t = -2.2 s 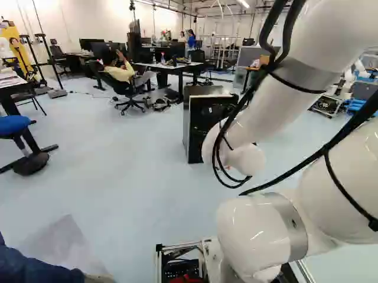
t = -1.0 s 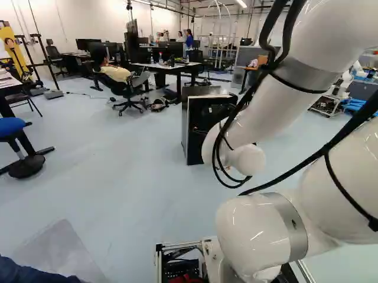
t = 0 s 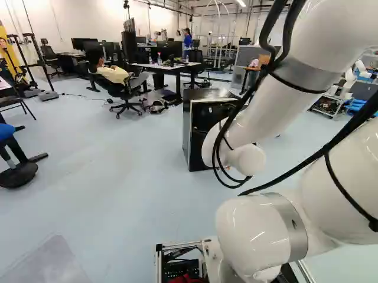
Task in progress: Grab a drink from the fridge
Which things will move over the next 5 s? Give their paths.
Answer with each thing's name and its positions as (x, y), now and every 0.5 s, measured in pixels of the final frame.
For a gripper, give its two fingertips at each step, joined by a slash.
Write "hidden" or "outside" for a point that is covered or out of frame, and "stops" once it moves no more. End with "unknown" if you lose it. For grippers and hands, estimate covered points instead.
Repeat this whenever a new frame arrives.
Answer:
black mini fridge door: (214, 136) (217, 139) (220, 143) (222, 145) (223, 147) stops
robot's right gripper: (195, 129)/(221, 128) (195, 129)/(221, 128) (195, 129)/(221, 128) (195, 129)/(221, 128) (195, 129)/(221, 128) (195, 129)/(221, 128) (194, 127)/(220, 127) (192, 121)/(217, 123) (190, 118)/(214, 121) stops

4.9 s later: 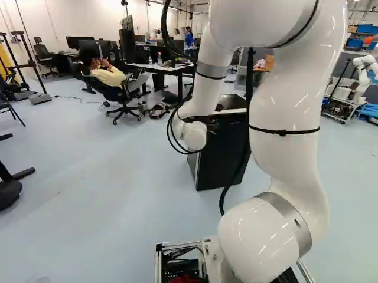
robot's right gripper: (190, 116)/(212, 122) (195, 118)/(216, 125) (200, 121)/(219, 129) (199, 119)/(218, 128) (199, 118)/(217, 126) (200, 118)/(219, 126) (202, 117)/(220, 126) (204, 117)/(221, 126) stops

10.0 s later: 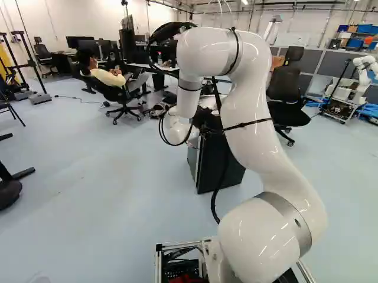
black mini fridge door: (225, 151) (227, 153) (229, 156) (232, 159) (234, 161) (237, 162) (244, 164) (250, 166) (256, 167) (264, 168) (271, 167)
robot's right gripper: (208, 119)/(224, 131) (211, 123)/(228, 135) (215, 129)/(234, 141) (220, 134)/(241, 147) (225, 133)/(245, 146) (233, 134)/(252, 149) (243, 135)/(261, 152) (255, 138)/(272, 157) (270, 143)/(285, 164) (284, 144)/(295, 167) (295, 144)/(302, 166)

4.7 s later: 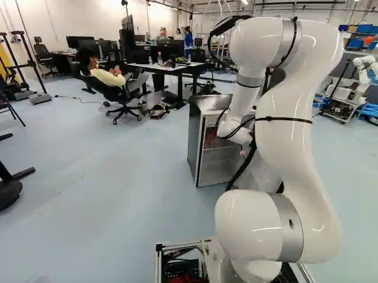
black mini fridge door: (267, 168) (273, 167) (278, 166) (282, 164) stops
robot's right gripper: (289, 144)/(298, 167) (299, 143)/(304, 166) (307, 144)/(309, 166) (315, 144)/(314, 166) (318, 145)/(316, 166) (314, 144)/(317, 167) (305, 137)/(317, 158) (294, 131)/(314, 151) (286, 128)/(310, 145) (271, 124)/(296, 137) (255, 125)/(279, 134)

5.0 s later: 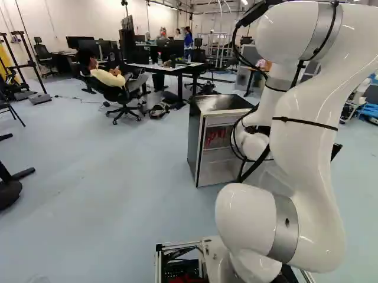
robot's right gripper: (255, 125)/(279, 134) (240, 128)/(263, 133) (226, 132)/(247, 134) (215, 137)/(234, 137) (214, 140)/(233, 140) (215, 143)/(232, 142) (214, 145)/(231, 144) (213, 147)/(228, 145) (210, 147)/(224, 142) (208, 146)/(221, 140) (207, 144)/(220, 138)

